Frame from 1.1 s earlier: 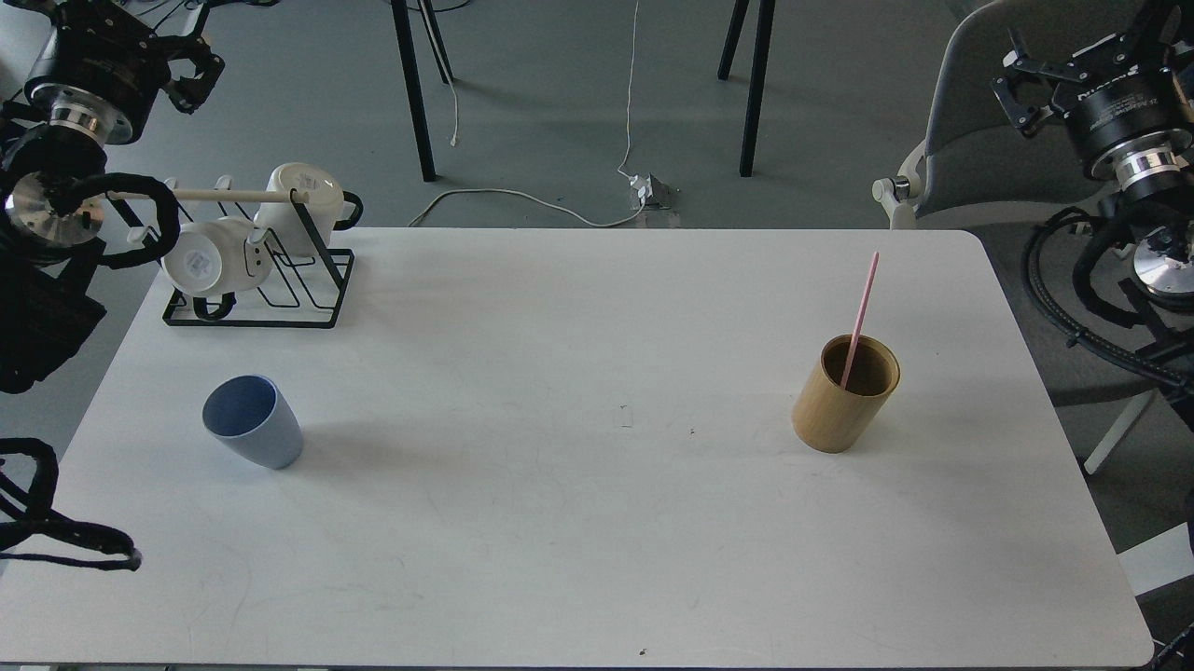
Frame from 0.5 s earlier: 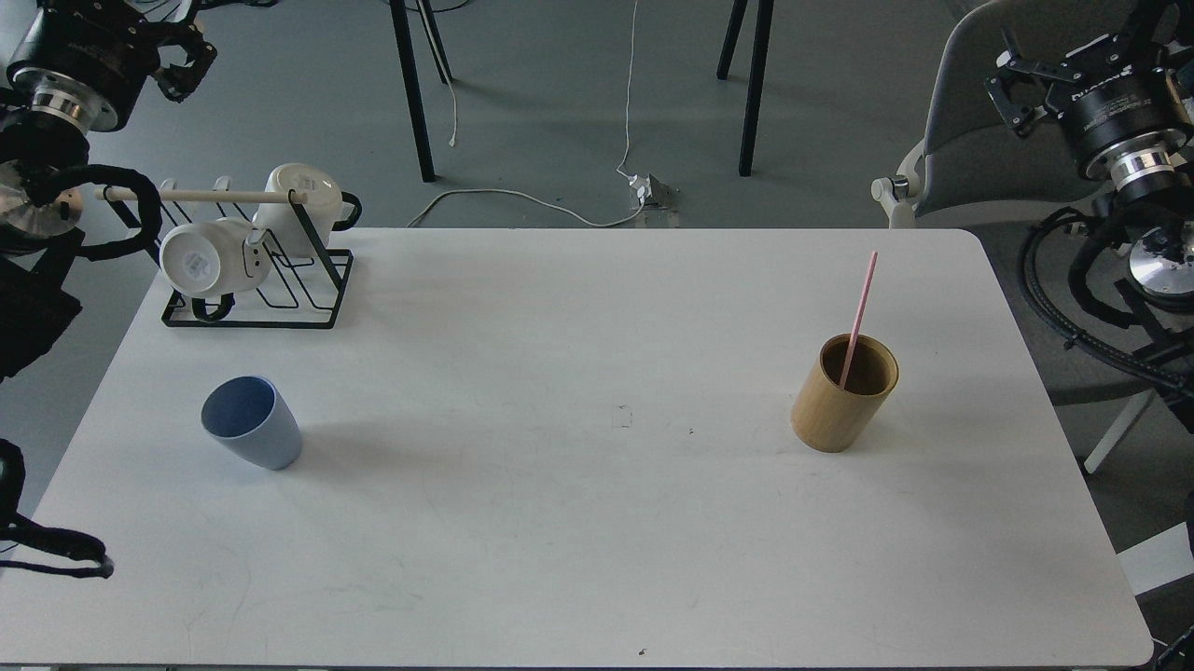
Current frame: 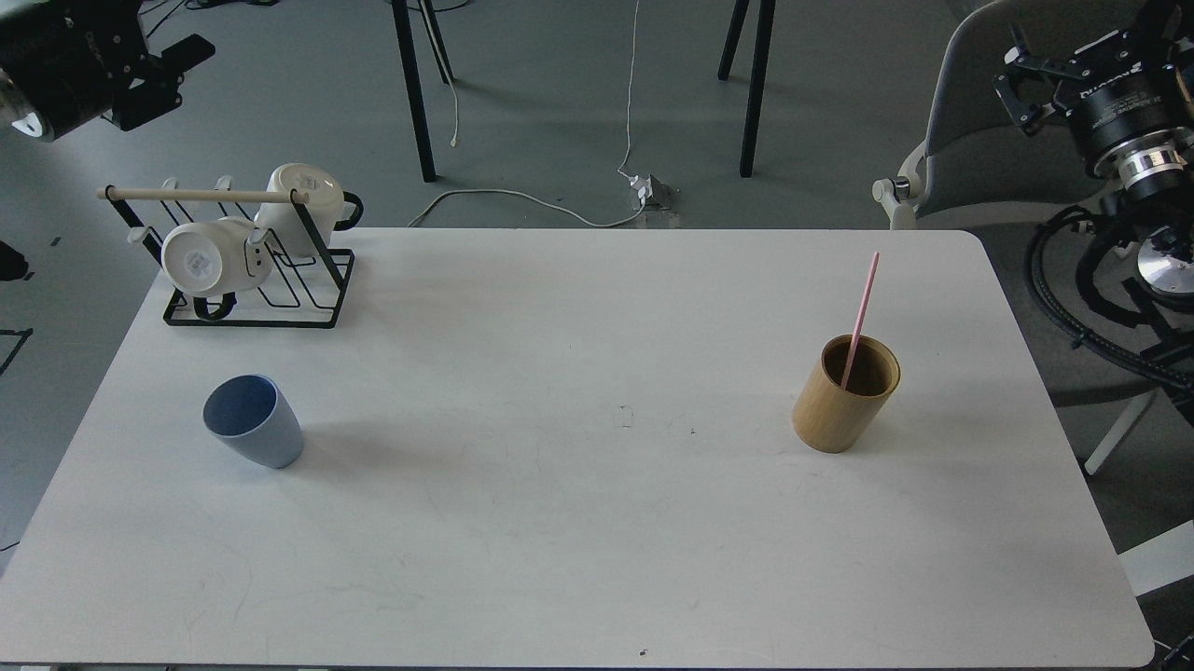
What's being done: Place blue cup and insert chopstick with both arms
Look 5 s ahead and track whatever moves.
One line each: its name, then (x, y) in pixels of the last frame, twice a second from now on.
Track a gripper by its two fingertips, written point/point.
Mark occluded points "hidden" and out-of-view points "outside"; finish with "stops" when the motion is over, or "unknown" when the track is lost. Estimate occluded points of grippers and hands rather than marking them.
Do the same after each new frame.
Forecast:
blue cup: (252, 421) (252, 421) (252, 421) (252, 421) (333, 359) (420, 292) (612, 373) (646, 428) (636, 441) stops
robot's left gripper: outside/(211, 77) (235, 303)/(169, 296) (240, 373)/(186, 356) (245, 400)/(211, 391) (245, 395)/(244, 395) (368, 266)/(368, 265) (645, 338)/(644, 337) (637, 394)/(635, 391) (636, 415)/(624, 394) (685, 235)/(627, 230) outside/(417, 45)
robot's right gripper: outside/(1018, 19) outside/(1014, 20) outside/(1030, 6) outside outside outside outside outside outside outside/(1114, 0) outside/(1017, 66)

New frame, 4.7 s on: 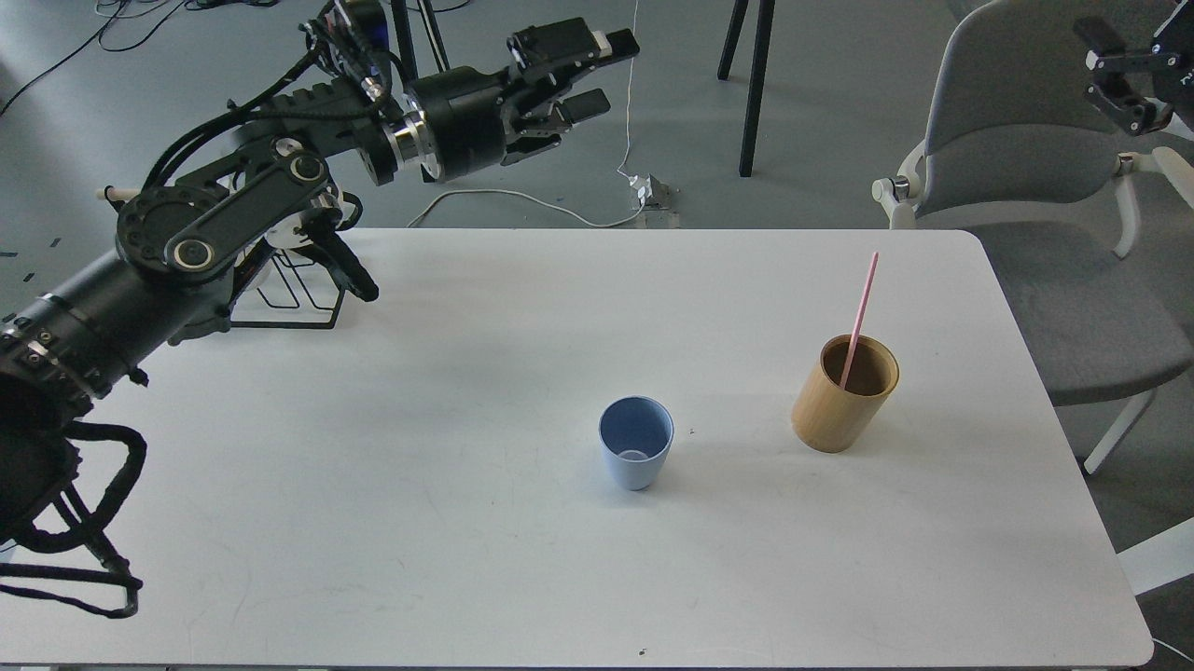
pink chopstick: (856, 335) (856, 335) (856, 335) (850, 334) (887, 257) (799, 256) (640, 316) (641, 358) (644, 383) stops
robot's left gripper: (591, 25)/(573, 98) outside/(328, 56) (227, 18)/(312, 80) (218, 18)/(303, 79) (194, 13)/(282, 74) (184, 7)/(274, 70) (184, 10)/(273, 72) (188, 15)/(276, 77) (190, 12)/(277, 75) (180, 3)/(270, 66) outside/(283, 58)
robot's right gripper: outside/(1073, 22) (922, 90)/(956, 135) (836, 278)/(880, 273) (831, 316)/(834, 316) (862, 257)/(864, 257) (787, 104)/(789, 104) (626, 282)/(628, 281) (629, 325)/(637, 324) (621, 326)/(672, 319) outside/(822, 39) outside/(965, 33)

